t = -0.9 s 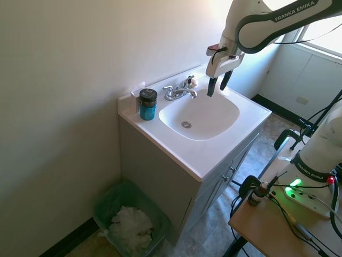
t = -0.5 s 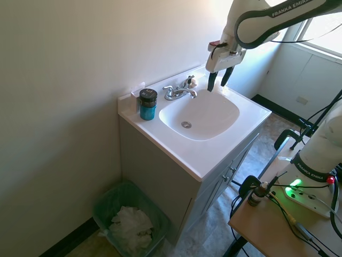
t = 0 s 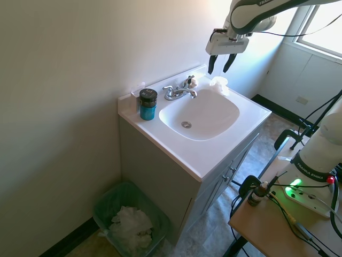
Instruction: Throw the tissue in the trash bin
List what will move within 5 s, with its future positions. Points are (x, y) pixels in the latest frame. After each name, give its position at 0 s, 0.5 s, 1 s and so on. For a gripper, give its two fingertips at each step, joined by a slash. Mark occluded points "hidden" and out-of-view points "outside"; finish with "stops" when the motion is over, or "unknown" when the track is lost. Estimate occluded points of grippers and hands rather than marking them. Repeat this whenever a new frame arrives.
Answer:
crumpled white tissue: (219, 86) (219, 86) (219, 86) (219, 86) (219, 86) (218, 86) (220, 87) (217, 70) (197, 60) (166, 73) (149, 97)
gripper: (225, 71)/(211, 72) (226, 73)/(212, 72) (227, 78)/(213, 77) (225, 82)/(211, 81) (224, 85)/(210, 84) (220, 85)/(212, 84) (219, 85)/(216, 84) (215, 69)/(215, 69) (190, 51)/(190, 51) (148, 74)/(148, 74) (119, 117)/(119, 117)

